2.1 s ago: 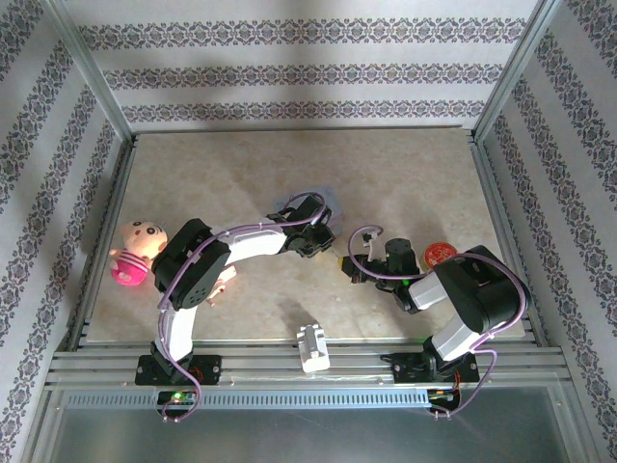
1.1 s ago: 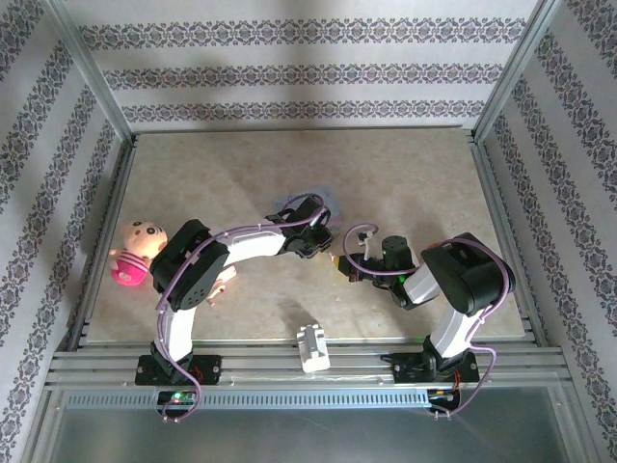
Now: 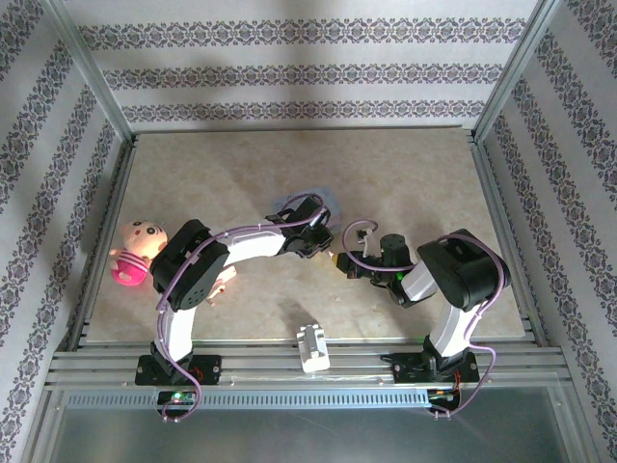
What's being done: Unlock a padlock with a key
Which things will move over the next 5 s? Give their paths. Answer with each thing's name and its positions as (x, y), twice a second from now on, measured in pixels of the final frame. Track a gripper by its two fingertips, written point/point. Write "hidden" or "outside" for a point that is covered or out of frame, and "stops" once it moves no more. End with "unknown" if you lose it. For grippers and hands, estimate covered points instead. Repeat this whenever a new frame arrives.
small black padlock: (326, 247) (326, 247) (325, 246) (325, 246) (324, 245) (324, 245) (324, 244) (323, 242) (323, 238) (323, 233) (321, 232)
small silver key: (331, 255) (331, 253) (330, 252) (329, 251) (329, 250) (329, 249) (328, 247) (327, 246) (327, 242) (327, 238) (326, 237)
robot's left gripper: (321, 246)/(328, 240) (321, 245)/(328, 240) (321, 245)/(328, 239) (321, 245)/(328, 239) (321, 245)/(328, 239) (323, 245)/(330, 239) (322, 244)/(331, 237) (322, 249)/(338, 233) (316, 245)/(325, 235) (320, 236)/(324, 230) (307, 238)/(314, 229)
robot's right gripper: (334, 255)/(334, 255) (334, 254)/(334, 254) (332, 253)/(332, 253) (330, 253)/(330, 253) (330, 252)/(330, 252) (329, 249)/(329, 249) (328, 246)/(328, 246) (326, 242)/(326, 242) (326, 240)/(327, 240) stops

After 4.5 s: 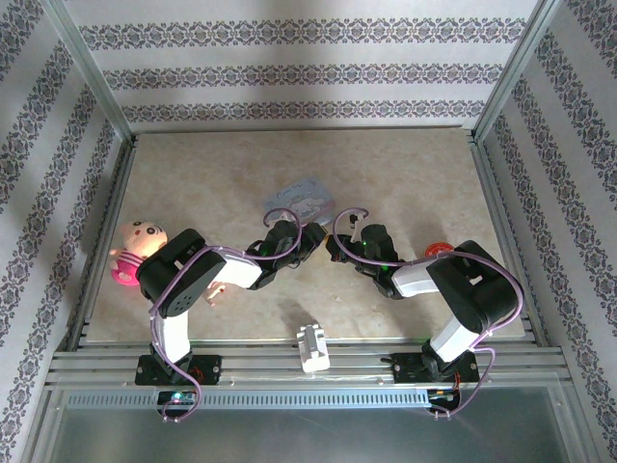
light blue tin box: (300, 206) (299, 205) (299, 204) (299, 204) (301, 202) (301, 201) (300, 203) (303, 206) (309, 211) stops
small black padlock: (323, 233) (321, 232) (320, 230) (318, 228) (317, 225) (316, 225) (311, 227) (313, 233) (310, 238) hidden hidden
small silver key: (327, 238) (326, 237) (324, 235) (323, 233) (322, 231) (321, 231) (315, 232) (319, 241) hidden hidden hidden
robot's left gripper: (320, 236)/(324, 230) (308, 238)/(314, 229) (308, 236)/(313, 227) (310, 232)/(314, 225) (313, 229)/(315, 223) (314, 227)/(315, 224) (311, 230)/(311, 229) (312, 234)/(313, 232) (314, 240)/(315, 239) stops
robot's right gripper: (327, 236)/(327, 236) (326, 236)/(326, 236) (324, 235)/(325, 235) (322, 233)/(322, 233) (321, 233)/(321, 233) (321, 233)/(321, 233) (317, 227)/(323, 231) (329, 236)/(336, 237) (324, 250)/(333, 248) (317, 253)/(327, 249) (315, 255)/(324, 250)

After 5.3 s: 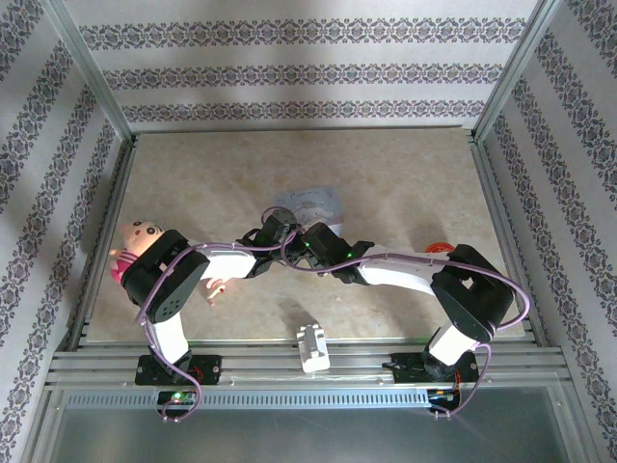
robot's left gripper: (317, 242)/(318, 241) (317, 242)/(318, 240) (316, 241)/(317, 239) (317, 241)/(318, 239) (317, 241)/(319, 240) (317, 242)/(319, 240) (317, 242)/(319, 241) (314, 242)/(318, 236) (307, 251)/(318, 236) (290, 250)/(309, 229) (249, 232)/(274, 214)
robot's right gripper: (318, 251)/(322, 248) (320, 248)/(320, 248) (321, 247)/(321, 247) (322, 246)/(322, 246) (322, 247)/(323, 247) (322, 239)/(331, 242) (321, 245)/(332, 248) (316, 244)/(327, 246) (318, 242)/(329, 245) (316, 237)/(329, 238) (311, 240)/(325, 240)

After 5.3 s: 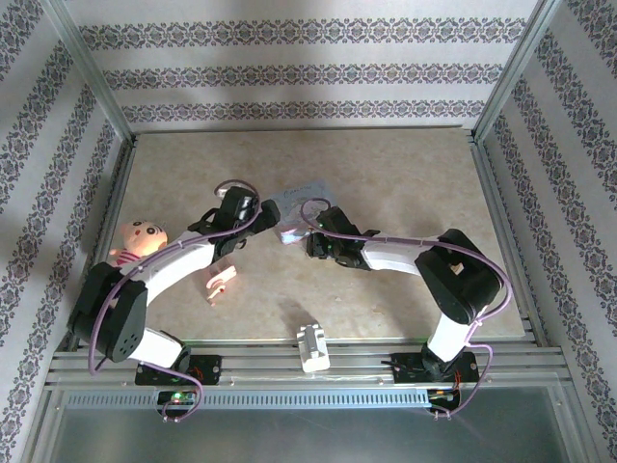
robot's left gripper: (243, 222)/(272, 210) (248, 221)/(279, 214) (248, 221)/(279, 216) (247, 221)/(279, 216) (246, 221)/(278, 216) (245, 223)/(277, 217) (247, 225)/(279, 220) (263, 221)/(295, 221) stops
robot's right gripper: (311, 243)/(324, 243) (310, 243)/(322, 244) (308, 242)/(321, 243) (309, 242)/(317, 243) (315, 239)/(316, 240) (319, 239)/(320, 240) (322, 240)/(322, 240) (325, 239)/(325, 239) stops

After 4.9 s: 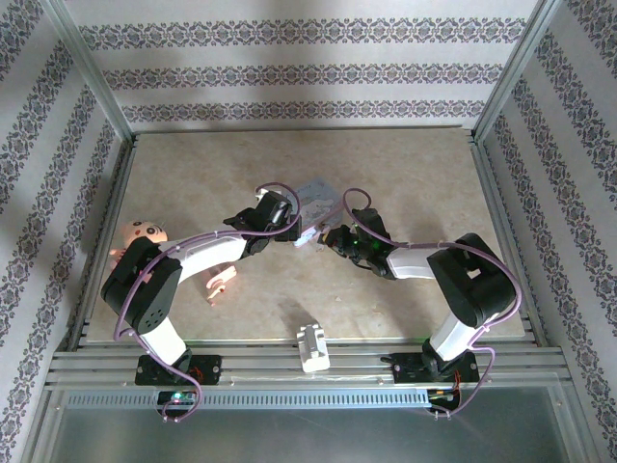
small black padlock: (321, 235) (322, 239) (324, 241) (327, 241) (329, 237) (335, 234) (342, 232) (349, 244) (348, 255) (344, 258) (342, 254)
small silver key: (319, 247) (321, 250) (323, 253) (325, 254) (325, 249) (331, 246) (339, 244) (346, 258) (347, 269) (344, 272) (342, 267)
robot's left gripper: (261, 221)/(294, 222) (261, 221)/(294, 222) (261, 221)/(294, 222) (263, 222)/(295, 224) (265, 226)/(297, 226) (267, 227)/(299, 226) (264, 226)/(292, 224) (245, 220)/(267, 215) (261, 210)/(281, 203) (271, 206)/(290, 199) (273, 198)/(293, 188)
robot's right gripper: (328, 236)/(328, 236) (327, 237)/(327, 237) (329, 241)/(329, 241) (333, 241)/(334, 241) (334, 238)/(334, 238) (335, 229)/(335, 229) (344, 233)/(344, 233) (353, 244)/(353, 244) (355, 254)/(355, 254) (349, 258)/(349, 258) (346, 252)/(346, 252)

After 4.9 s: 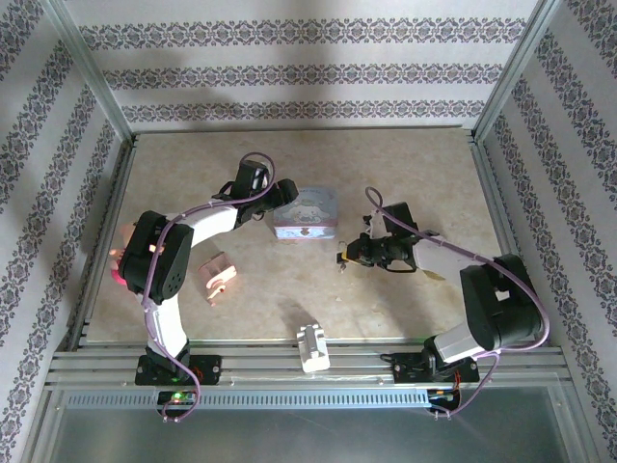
small black padlock: (341, 255) (345, 252) (348, 252) (352, 254) (356, 255) stops
small silver key: (341, 267) (345, 264) (347, 264) (352, 265) stops
robot's left gripper: (275, 198)/(294, 189) (248, 203)/(272, 189) (226, 211)/(250, 195) (209, 217)/(233, 200) (197, 216)/(221, 198) (156, 212)/(185, 192) (154, 214)/(189, 203) (173, 213)/(207, 212) (183, 217)/(215, 219) (194, 220)/(224, 224) (191, 210)/(222, 213)
robot's right gripper: (346, 254)/(346, 254) (351, 249)/(351, 249) (352, 254)/(352, 254) (356, 250)/(357, 251) (362, 240)/(373, 244) (387, 229)/(403, 234) (397, 219)/(430, 225) (402, 218)/(438, 222) (414, 219)/(451, 223) (412, 219)/(449, 222) (404, 219)/(439, 220)

